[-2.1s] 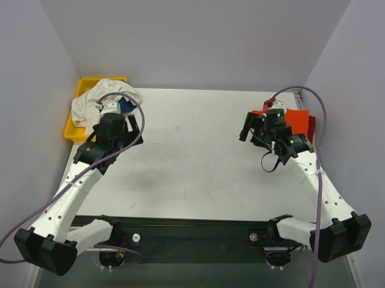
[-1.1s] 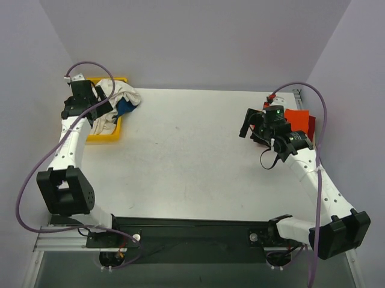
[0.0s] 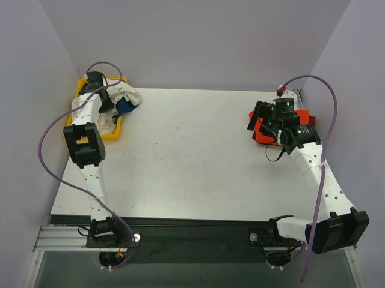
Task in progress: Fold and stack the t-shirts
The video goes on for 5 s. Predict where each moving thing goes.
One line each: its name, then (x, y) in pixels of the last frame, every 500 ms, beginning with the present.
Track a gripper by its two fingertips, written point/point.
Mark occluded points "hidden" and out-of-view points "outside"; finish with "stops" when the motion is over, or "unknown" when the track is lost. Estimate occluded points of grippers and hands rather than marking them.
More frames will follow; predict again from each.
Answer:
white t-shirt: (102, 105) (97, 104) (87, 101) (92, 87) (127, 101) (183, 146) (183, 146) (183, 146) (184, 146) (187, 141) (189, 128)
robot's left gripper: (106, 111)/(110, 110) (97, 104)/(97, 104) (75, 66)/(75, 66) (71, 35)/(71, 35) (126, 25)/(126, 25) (147, 122)/(162, 118) (174, 157)/(187, 156) (168, 162)/(182, 161) (169, 157)/(179, 154) (175, 155)/(175, 155) (149, 122)/(149, 122)
robot's right gripper: (251, 123)/(273, 130) (251, 123)/(273, 130) (250, 124)/(272, 130) (249, 124)/(271, 130) (248, 123)/(270, 129) (238, 138)/(259, 142) (218, 151)/(237, 152) (201, 148)/(218, 146) (200, 147)/(217, 144) (207, 148)/(208, 148) (233, 109)/(235, 110)

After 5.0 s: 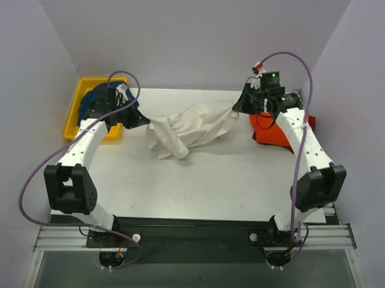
white t-shirt: (189, 128) (184, 136) (191, 151) (192, 152) (192, 152) (192, 152) (192, 152) (192, 152) (191, 152) (185, 153) (185, 154)
robot's left gripper: (149, 121)/(149, 121) (123, 112)/(123, 112) (144, 135)/(152, 131) (175, 160)/(184, 158) (176, 160)/(185, 158) (177, 160)/(184, 160) (180, 161)/(180, 161) (168, 156)/(168, 156) (137, 138)/(137, 138) (105, 145)/(105, 145) (106, 146)/(106, 146)
robot's right gripper: (233, 109)/(235, 109) (257, 110)/(259, 110) (252, 148)/(254, 149) (250, 147)/(252, 148) (249, 149)/(251, 149) (249, 148)/(251, 149) (249, 148)/(251, 149) (249, 148)/(251, 149) (249, 145)/(251, 146) (253, 164)/(264, 170) (255, 169)/(265, 174)

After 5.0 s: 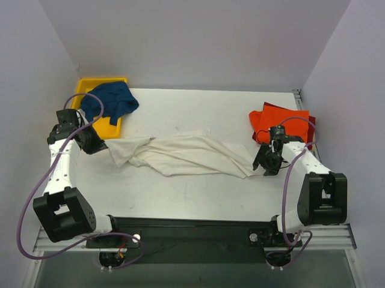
white t-shirt: (185, 154) (185, 154) (179, 152) (172, 129) (179, 114) (187, 135) (184, 141) (177, 139) (177, 139) (177, 140) (178, 147)
robot's left gripper: (106, 146)/(106, 146) (107, 146)/(107, 146) (104, 134)/(104, 134) (90, 86)/(90, 86) (68, 64)/(68, 64) (97, 91)/(97, 91) (109, 104)/(109, 104) (121, 117)/(121, 117) (125, 118)/(125, 118) (124, 118)/(124, 118) (121, 118)/(121, 118)
robot's right gripper: (255, 169)/(265, 174) (257, 169)/(267, 173) (261, 163)/(263, 164) (278, 101)/(280, 102) (296, 90)/(299, 91) (289, 104)/(291, 105) (276, 93)/(289, 101) (215, 157)/(227, 159) (204, 157)/(216, 159) (211, 157)/(213, 158) (225, 136)/(237, 140)

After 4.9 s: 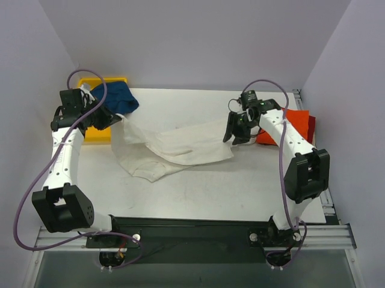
white t-shirt: (177, 146) (183, 149) (183, 149) (183, 149) (183, 149) (175, 137) (183, 96) (186, 113) (192, 117) (185, 87) (174, 110)
robot's left gripper: (120, 118)/(120, 118) (122, 123)/(122, 123) (123, 123)/(123, 123) (123, 123)/(123, 123) (123, 125)/(123, 125) (129, 88)/(129, 88) (98, 26)/(98, 26) outside (134, 35)/(134, 35) (96, 9)/(96, 9) (64, 2)/(64, 2)
robot's right gripper: (224, 141)/(233, 143) (226, 168)/(236, 170) (225, 173)/(235, 174) (224, 174)/(233, 175) (228, 175)/(230, 175) (240, 109)/(242, 110) (278, 74)/(280, 75) (293, 60)/(296, 60) (268, 68)/(270, 69) (300, 64)/(303, 65) (336, 67)/(339, 68)

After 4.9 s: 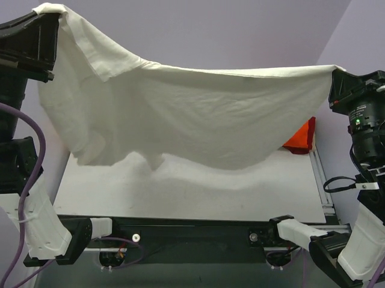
white t-shirt: (171, 105) (193, 148) (202, 165) (202, 165) (202, 165) (202, 158) (202, 155) (202, 153) (203, 151) (204, 149) (205, 147)
robot's left gripper: (58, 4)/(58, 4) (154, 75)/(165, 69) (153, 109)/(167, 103) (148, 152)/(163, 146) (148, 157)/(163, 151) (151, 143)/(165, 137) (151, 131)/(165, 126) (143, 145)/(159, 139) (143, 151)/(158, 145) (146, 135)/(161, 130) (132, 139)/(149, 134)
robot's right gripper: (336, 67)/(340, 69) (272, 98)/(287, 103) (249, 114)/(271, 120) (227, 146)/(247, 153) (225, 158)/(244, 166) (223, 149)/(242, 157) (222, 140)/(240, 147) (214, 152)/(233, 158) (215, 156)/(234, 162) (218, 148)/(236, 157) (217, 142)/(234, 150)

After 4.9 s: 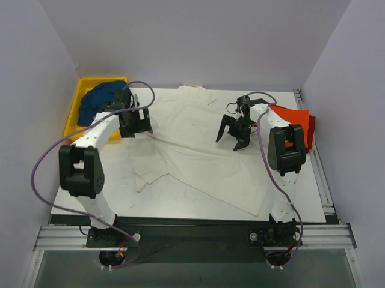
robot's left gripper: (135, 137)/(152, 132) (124, 172)/(140, 163) (113, 174)/(127, 161) (115, 178)/(128, 165) (115, 178)/(128, 165) (116, 178)/(129, 165) (117, 177)/(131, 165) (134, 177)/(149, 168) (141, 182)/(157, 174) (148, 201)/(161, 195) (151, 205)/(159, 201)
robot's right gripper: (217, 142)/(234, 150) (196, 148)/(213, 151) (158, 173)/(169, 169) (151, 180)/(157, 177) (147, 184)/(155, 180) (153, 180)/(155, 179) (169, 178)/(171, 177) (175, 178)/(176, 177) (187, 182)/(189, 182) (186, 181)/(200, 178) (192, 176)/(206, 173)

